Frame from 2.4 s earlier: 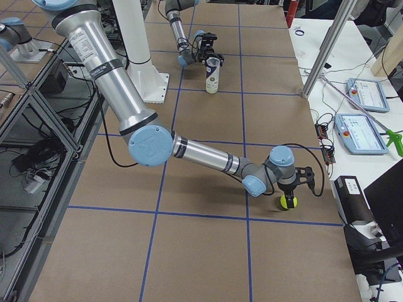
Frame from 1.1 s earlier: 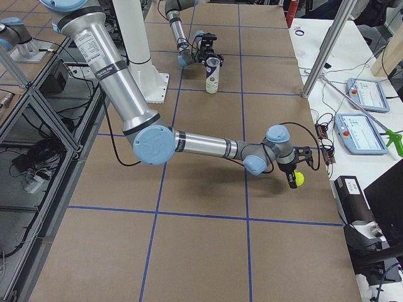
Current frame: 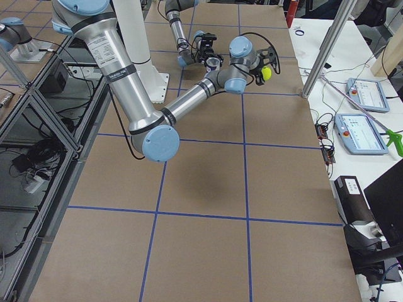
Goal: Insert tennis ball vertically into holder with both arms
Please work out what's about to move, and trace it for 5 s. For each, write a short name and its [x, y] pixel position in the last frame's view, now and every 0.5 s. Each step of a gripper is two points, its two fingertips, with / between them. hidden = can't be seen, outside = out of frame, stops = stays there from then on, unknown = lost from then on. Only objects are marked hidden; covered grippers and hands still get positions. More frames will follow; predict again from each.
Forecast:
yellow tennis ball: [264, 74] [237, 55] [221, 47] [215, 53] [213, 65] [212, 74] [212, 81] [212, 81] [212, 81] hidden hidden
robot's left gripper: [220, 67]/[206, 67] [219, 67]/[205, 67] [219, 67]/[205, 68] [219, 68]/[205, 68] [219, 68]/[205, 68] [219, 68]/[205, 68] [219, 67]/[205, 67] [219, 63]/[204, 63] [225, 54]/[210, 54] [240, 47]/[227, 50] [254, 40]/[243, 45]
robot's right gripper: [259, 69]/[261, 81] [231, 50]/[231, 61] [218, 44]/[218, 55] [213, 46]/[213, 56] [213, 44]/[213, 58] [211, 41]/[211, 56] [218, 41]/[218, 57] [234, 44]/[234, 60] [255, 62]/[257, 77] [270, 103]/[276, 119] [263, 151]/[268, 170]

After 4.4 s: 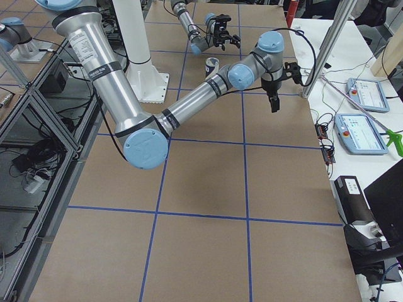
robot's left gripper: [238, 48]/[224, 51] [252, 42]/[240, 46] [263, 25]/[254, 31] [262, 9]/[255, 14] outside/[254, 1] outside outside outside outside/[219, 4] stops
robot's right gripper: [269, 96]/[274, 111] [267, 143]/[272, 161] [248, 188]/[251, 210] [239, 203]/[240, 226] [237, 204]/[238, 227] [237, 204]/[238, 227] [237, 204]/[238, 227] [239, 199]/[240, 222] [231, 193]/[234, 214] [226, 195]/[228, 216] [225, 193]/[227, 214]

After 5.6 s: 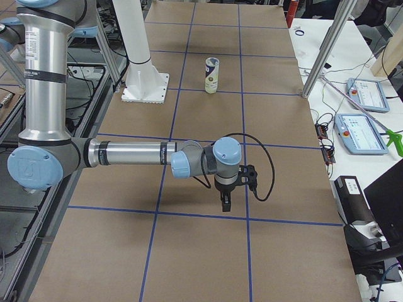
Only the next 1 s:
robot's right gripper: [224, 187]/[225, 208] [221, 189]/[223, 210] [218, 194]/[221, 215]

